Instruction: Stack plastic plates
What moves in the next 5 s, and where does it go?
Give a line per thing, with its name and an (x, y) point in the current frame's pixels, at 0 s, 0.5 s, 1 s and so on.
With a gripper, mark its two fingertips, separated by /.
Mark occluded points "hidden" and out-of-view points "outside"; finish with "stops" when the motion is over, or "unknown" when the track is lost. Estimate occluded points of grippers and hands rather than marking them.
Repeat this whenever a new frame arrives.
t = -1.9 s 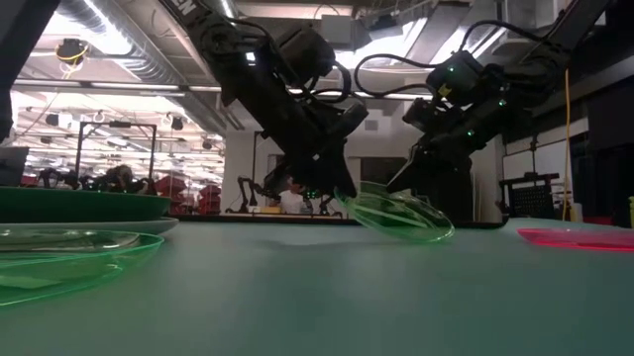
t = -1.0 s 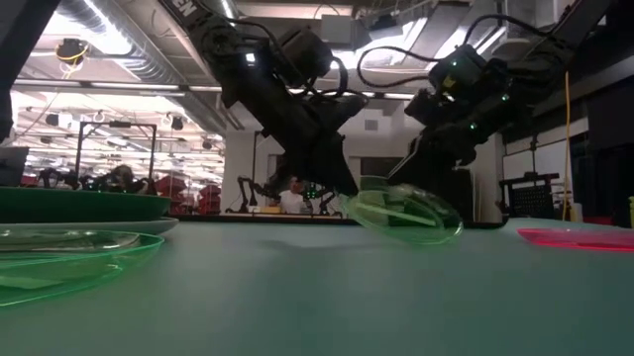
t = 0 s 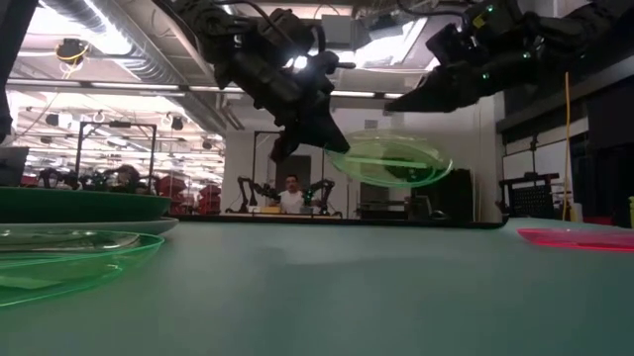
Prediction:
small translucent green plate: (389, 158) (307, 139) (159, 124) (68, 143) (48, 164) (45, 178) (45, 181) (43, 183) (42, 184) hidden hidden
robot's left gripper: (347, 149)/(347, 149) (289, 132)/(289, 132) (172, 109)/(172, 109) (117, 115)/(117, 115) (62, 170)/(62, 170) (72, 178)/(71, 177) (76, 180)/(69, 176) (71, 179)/(64, 175) (59, 177)/(53, 172) (113, 155)/(110, 152) (220, 137)/(221, 133)

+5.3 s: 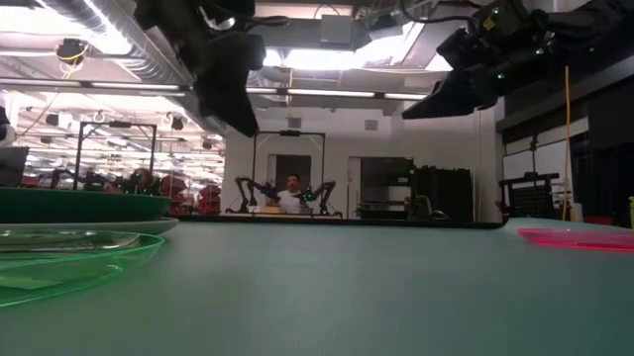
translucent pink plate: (586, 239) (586, 239) (586, 239) (586, 239) (586, 239) (586, 239) (586, 239) (586, 239) (589, 239) (548, 236) (506, 232)
robot's left gripper: (253, 135)/(255, 131) (253, 149)/(255, 146) (253, 153)/(255, 149) (260, 148)/(262, 144) stops
robot's right gripper: (407, 111)/(404, 112) (463, 118)/(457, 119) (507, 141)/(499, 142) (519, 187)/(506, 188) (531, 216)/(516, 218) (530, 229)/(515, 231) (533, 230)/(517, 232) (535, 230)/(519, 232) (528, 231)/(525, 231) (526, 229)/(526, 229) (489, 226)/(489, 226)

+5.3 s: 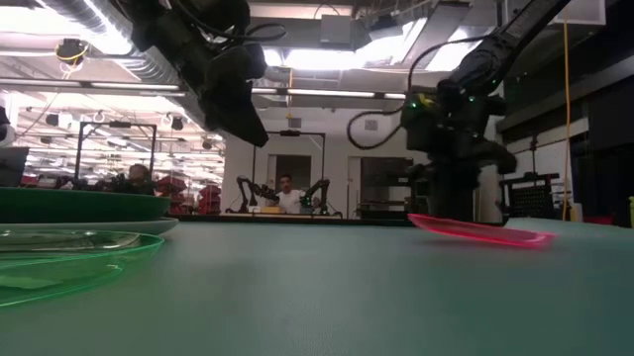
translucent pink plate: (480, 230) (420, 216) (385, 206) (377, 203) (377, 203) (377, 204) (377, 205) stops
robot's left gripper: (263, 145)/(266, 141) (294, 113)/(298, 107) (302, 112)/(308, 105) (320, 147)/(326, 140) (331, 164)/(338, 158) (333, 171)/(340, 165) (333, 174)/(340, 168) (323, 183)/(330, 178) (322, 184)/(329, 178) (324, 203)/(331, 197) (327, 201)/(328, 199)
robot's right gripper: (437, 217)/(437, 217) (388, 196)/(388, 196) (368, 180)/(368, 180) stops

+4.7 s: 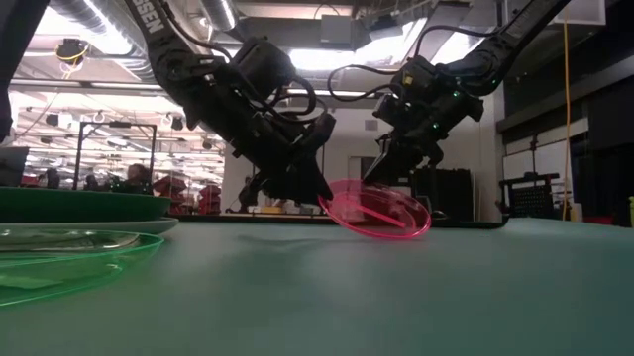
translucent pink plate: (374, 209) (374, 209) (376, 207) (377, 189) (367, 122) (245, 50) (93, 90) (39, 141) (46, 162) (62, 165) (63, 167)
robot's left gripper: (324, 202)/(331, 198) (327, 201)/(327, 200) (328, 200)/(328, 200) (332, 195)/(332, 195) (334, 142)/(334, 142) (241, 60)/(241, 60) (89, 116)/(89, 116) (61, 147)/(61, 147) (69, 153)/(69, 153) (77, 149)/(77, 149) (87, 153)/(84, 151)
robot's right gripper: (366, 178)/(366, 178) (366, 178)/(366, 178) (367, 177)/(365, 176) (379, 144)/(376, 142) (388, 143)/(386, 140) stops

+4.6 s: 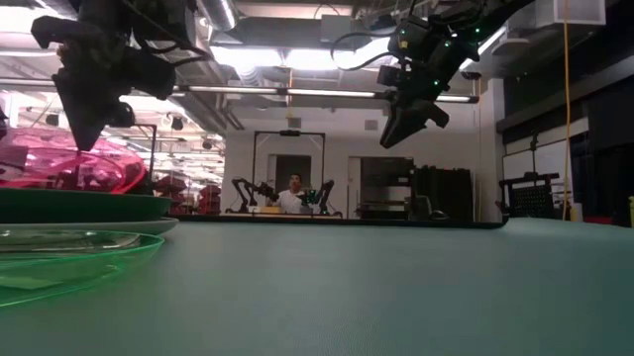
robot's left gripper: (84, 149)/(84, 149) (87, 154)/(84, 151) (85, 152)/(80, 146) (82, 152)/(78, 146) (94, 152)/(91, 146) (151, 142)/(150, 135) (252, 74)/(250, 62) (270, 94)/(264, 78) (217, 129)/(202, 112) (200, 174)/(185, 166) (159, 226)/(141, 224)
robot's right gripper: (388, 143)/(385, 141) (388, 143)/(385, 141) (388, 143)/(385, 141) (387, 143)/(385, 141) (382, 137)/(379, 136) (372, 127)/(368, 127) (368, 115)/(362, 115) (367, 108)/(360, 108) stops

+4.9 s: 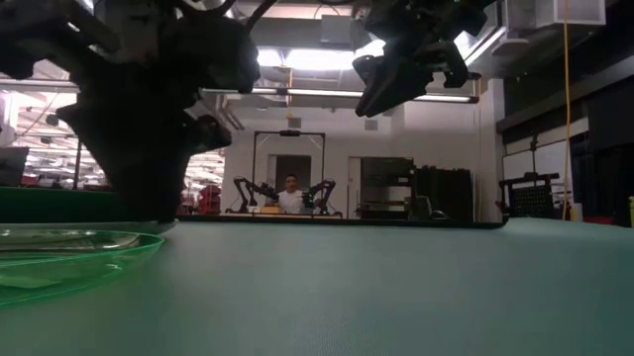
large translucent green plate: (50, 265) (50, 265) (50, 265) (52, 262) (55, 259) (66, 261) (114, 223) (128, 140) (116, 80) (104, 46) (92, 13)
robot's left gripper: (167, 220)/(150, 217) (146, 228)/(126, 225) (134, 249)/(111, 248) (128, 255)/(111, 255) (123, 255)/(118, 255) (130, 239)/(130, 238) (177, 190)/(177, 190) (218, 100)/(218, 100) (198, 96)/(198, 96) (182, 69)/(182, 69) (162, 38)/(162, 38)
robot's right gripper: (367, 108)/(360, 108) (367, 108)/(360, 108) (367, 108)/(360, 108) (367, 109)/(360, 108) (367, 109)/(360, 108) (381, 61)/(375, 60) (427, 20)/(421, 19) outside (475, 56)/(468, 54) (485, 77)/(478, 74) (500, 67)/(494, 64)

